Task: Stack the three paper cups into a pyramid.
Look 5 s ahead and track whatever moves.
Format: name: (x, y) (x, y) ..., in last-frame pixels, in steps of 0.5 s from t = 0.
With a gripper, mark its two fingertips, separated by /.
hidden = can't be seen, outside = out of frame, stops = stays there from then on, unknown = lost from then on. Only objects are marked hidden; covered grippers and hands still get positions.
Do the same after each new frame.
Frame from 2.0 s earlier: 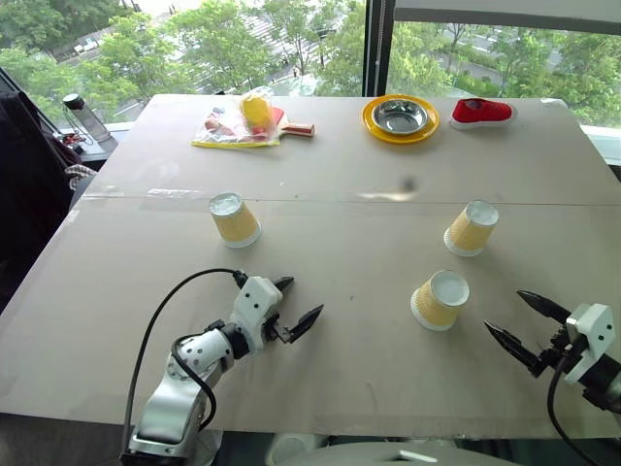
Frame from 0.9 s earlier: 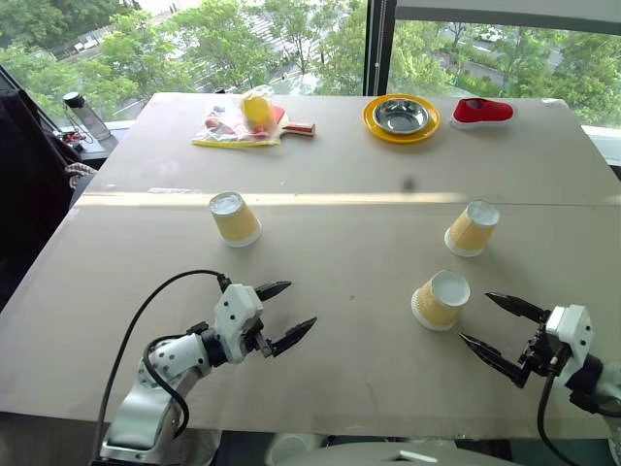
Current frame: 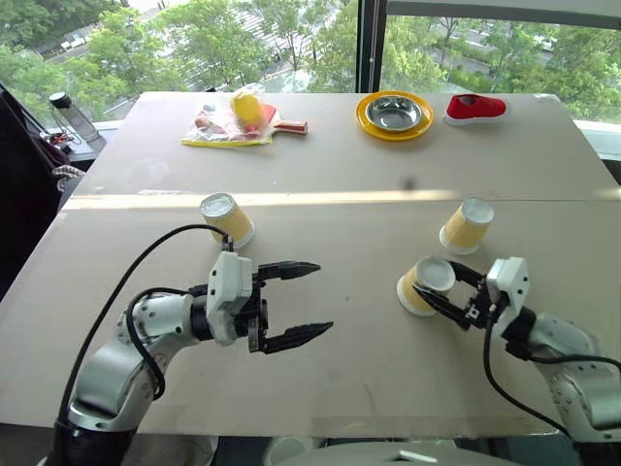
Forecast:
yellow paper cup: (425, 286) (346, 221) (344, 218) stops
yellow paper cup: (467, 226) (463, 224) (463, 224) (463, 224) (462, 224) (461, 224) (459, 223) (394, 225) (385, 223) (382, 224) (380, 225)
left gripper: (321, 267)/(334, 323) (286, 248)/(321, 272) (293, 232)/(330, 257) (339, 232)/(371, 270) (346, 231)/(376, 272) (353, 230)/(380, 274) (353, 229)/(381, 273) (303, 240)/(336, 270) (299, 238)/(334, 266) (298, 238)/(333, 267) (281, 243)/(318, 269)
right gripper: (411, 284)/(441, 259) (329, 219)/(355, 197) (361, 225)/(392, 197) (441, 198)/(488, 174) (441, 202)/(484, 186) (441, 206)/(480, 197) (446, 207)/(477, 200) (377, 213)/(407, 200) (365, 213)/(397, 198) (357, 218)/(392, 200) (361, 235)/(395, 211)

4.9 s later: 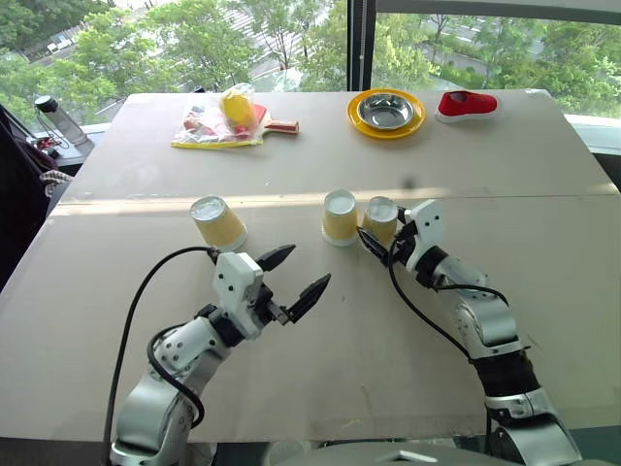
yellow paper cup: (218, 223) (224, 221) (227, 219) (227, 219) (227, 219) (222, 216) (315, 156) (363, 165) (370, 175) (370, 179) (370, 181)
left gripper: (296, 245)/(331, 273) (222, 238)/(266, 252) (194, 221)/(241, 230) (196, 207)/(241, 214) (197, 204)/(241, 208) (197, 204)/(234, 206) (300, 134)/(327, 149) (351, 138)/(375, 162) (358, 146)/(382, 176) (358, 148)/(382, 183) (345, 153)/(368, 193)
right gripper: (356, 226)/(392, 205) (381, 271)/(405, 235) (395, 296)/(411, 248) (395, 290)/(413, 242) (393, 288)/(412, 240) (390, 287)/(410, 239) (433, 269)/(465, 230) (456, 272)/(495, 235) (461, 273)/(503, 236) (462, 269)/(504, 233) (462, 274)/(502, 238)

